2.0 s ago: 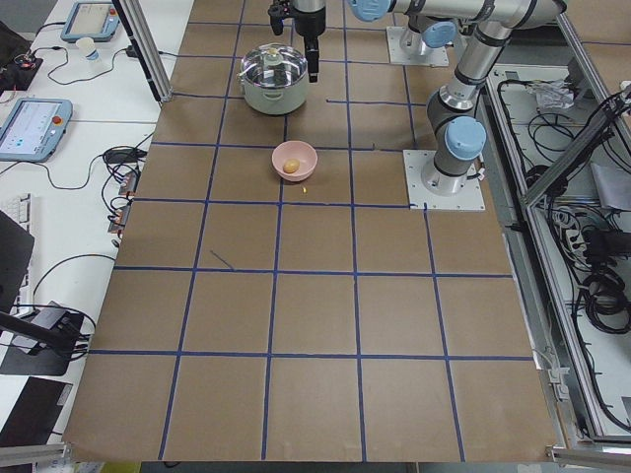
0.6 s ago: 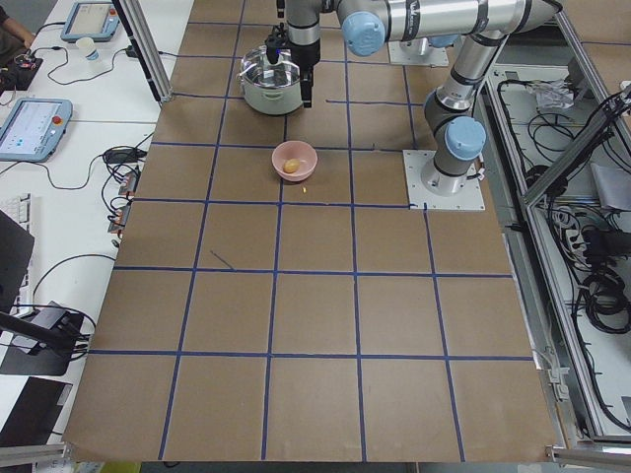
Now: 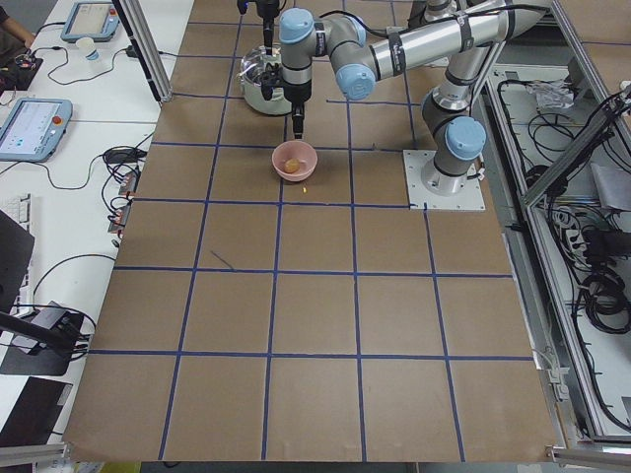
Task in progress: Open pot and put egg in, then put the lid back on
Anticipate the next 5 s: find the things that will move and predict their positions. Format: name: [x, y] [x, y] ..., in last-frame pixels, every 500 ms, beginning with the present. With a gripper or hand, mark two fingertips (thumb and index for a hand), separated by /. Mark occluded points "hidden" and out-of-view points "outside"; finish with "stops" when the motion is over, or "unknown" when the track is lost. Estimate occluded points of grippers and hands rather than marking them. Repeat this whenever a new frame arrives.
glass pot lid: [273, 64] [273, 64] [273, 64] [273, 50] [273, 30] hidden hidden hidden hidden hidden hidden
robot's left gripper: [299, 138]/[299, 117] [296, 148]/[291, 128] [296, 154]/[284, 137] [296, 152]/[279, 137] [294, 153]/[274, 139] [297, 161]/[278, 147] [297, 162]/[278, 147] [296, 162]/[279, 147] [300, 165]/[285, 149] stops
robot's right gripper: [270, 55]/[272, 42] [272, 65]/[273, 52] [273, 64]/[273, 56] [271, 58]/[272, 50] [277, 10]/[278, 2] outside outside stops

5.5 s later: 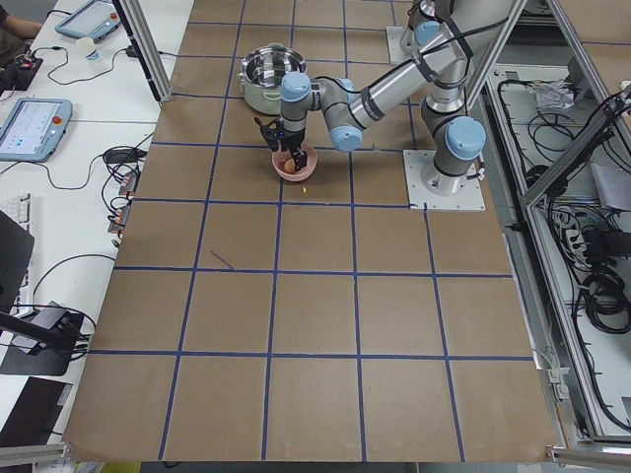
brown egg: [291, 166] [291, 166] [291, 166] [291, 166] [291, 166] [290, 166] [290, 166] [288, 164] [283, 151] [274, 121] [264, 92]
blue-grey teach pendant: [91, 19] [91, 19] [91, 19] [91, 19] [91, 19] [93, 17] [95, 16] [98, 10] [101, 4] stops
human hand: outside outside outside outside outside outside [85, 17]/[89, 26] [90, 11]/[96, 18] [90, 9]/[97, 14] [80, 15]/[87, 20] [70, 22]/[77, 26]
robot's left gripper: [298, 171]/[285, 153] [295, 172]/[283, 153] [294, 174]/[281, 155] [296, 174]/[283, 156] [298, 176]/[286, 158] [297, 175]/[287, 161] [296, 174]/[289, 164] [294, 173]/[288, 164] [292, 165]/[285, 156] [281, 136]/[274, 126] [269, 97]/[262, 87]

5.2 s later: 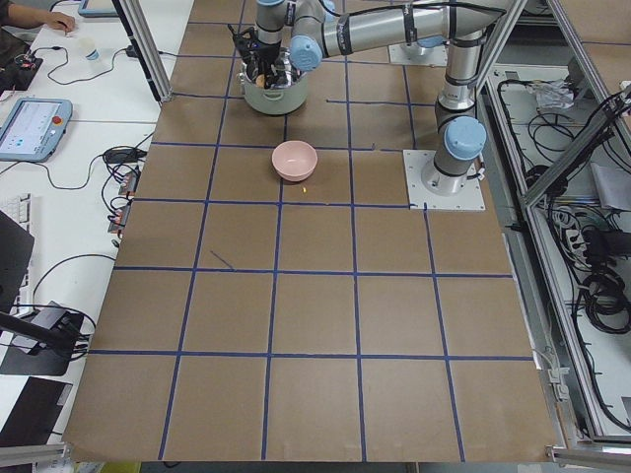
human hand: [66, 25]/[73, 29] [63, 23]/[69, 28] [60, 22]/[65, 28] [56, 22]/[61, 28] [52, 23]/[57, 28] stops
robot's left gripper: [267, 89]/[261, 79] [263, 79]/[261, 69] [263, 78]/[263, 68] [261, 82]/[261, 72] [261, 86]/[262, 75] [256, 79]/[257, 63] [274, 92]/[273, 74] [310, 86]/[306, 67] [309, 82]/[307, 64] [309, 82]/[308, 63] [308, 77]/[308, 57]
robot's right gripper: outside outside outside outside outside outside [279, 10]/[280, 3] [271, 47]/[272, 39] [269, 59]/[270, 51] [270, 62]/[271, 54] [272, 63]/[273, 55]

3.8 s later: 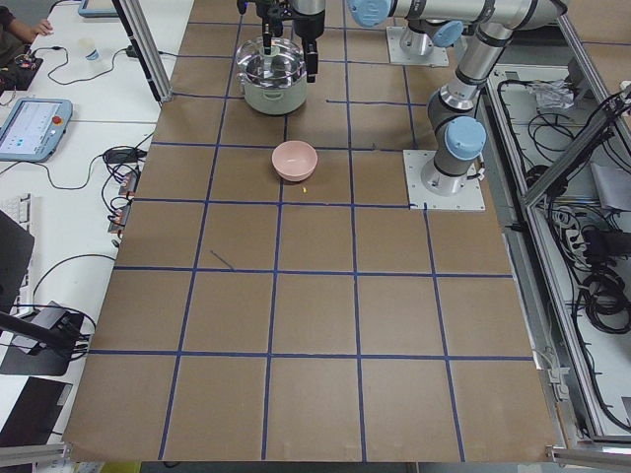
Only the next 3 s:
robot's right gripper: [269, 56]/[270, 48] [270, 61]/[270, 53] [271, 62]/[271, 54] [273, 64]/[273, 56] [273, 65]/[273, 56] [271, 46]/[271, 32] outside

